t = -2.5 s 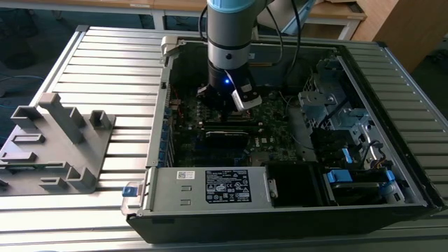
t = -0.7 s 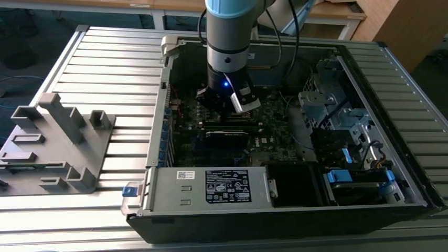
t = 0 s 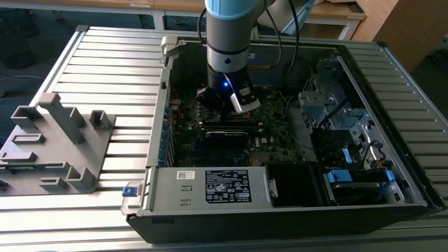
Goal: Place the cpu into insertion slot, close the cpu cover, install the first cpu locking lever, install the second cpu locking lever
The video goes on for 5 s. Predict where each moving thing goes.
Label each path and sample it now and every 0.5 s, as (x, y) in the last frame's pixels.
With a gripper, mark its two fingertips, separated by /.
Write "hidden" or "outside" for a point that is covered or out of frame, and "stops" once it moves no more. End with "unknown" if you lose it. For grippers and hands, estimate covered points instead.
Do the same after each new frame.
gripper: (226, 120)/(226, 120) (226, 119)/(226, 119) (226, 120)/(225, 120) (224, 120)/(224, 120) (223, 119)/(223, 119) (223, 118)/(223, 118) (223, 118)/(223, 118) (223, 115)/(223, 115) (223, 112)/(223, 112) stops

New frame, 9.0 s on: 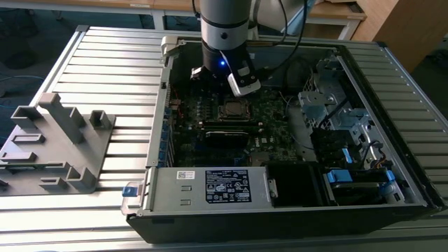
gripper: (224, 105)/(224, 105) (227, 104)/(226, 104) (230, 104)/(230, 104) (231, 106)/(231, 106) (231, 108)/(231, 108) (231, 111)/(231, 111) (228, 113)/(228, 113) (228, 113)/(228, 113) (228, 114)/(228, 114) (227, 116)/(227, 116) (224, 118)/(224, 118)

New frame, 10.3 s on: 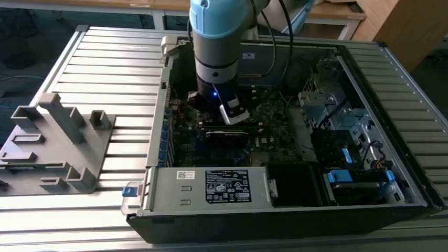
gripper: (220, 120)/(220, 120) (219, 121)/(219, 121) (219, 121)/(219, 121) (219, 121)/(219, 121) (219, 121)/(219, 121) (219, 118)/(219, 118) (219, 116)/(219, 116) (222, 115)/(222, 115) (230, 115)/(230, 115) (236, 114)/(235, 114) (236, 111)/(235, 111)

